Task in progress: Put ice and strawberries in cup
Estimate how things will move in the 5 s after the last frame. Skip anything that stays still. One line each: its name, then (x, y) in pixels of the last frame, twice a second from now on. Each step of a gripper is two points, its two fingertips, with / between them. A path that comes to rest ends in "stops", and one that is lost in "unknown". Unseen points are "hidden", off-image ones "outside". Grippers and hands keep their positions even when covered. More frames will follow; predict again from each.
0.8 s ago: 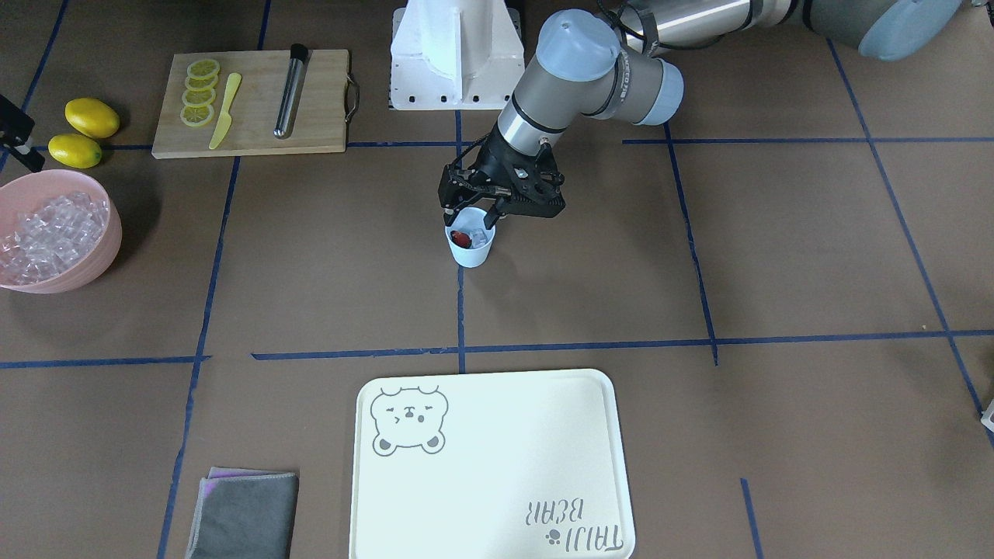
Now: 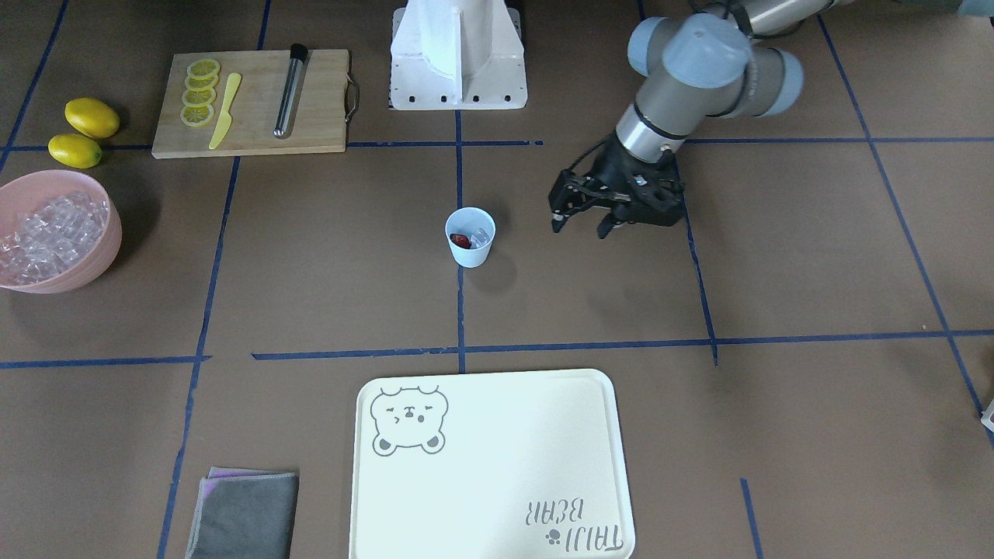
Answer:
right gripper: (556, 230)/(601, 236) (769, 226)/(818, 237) outside outside outside outside outside outside outside outside outside

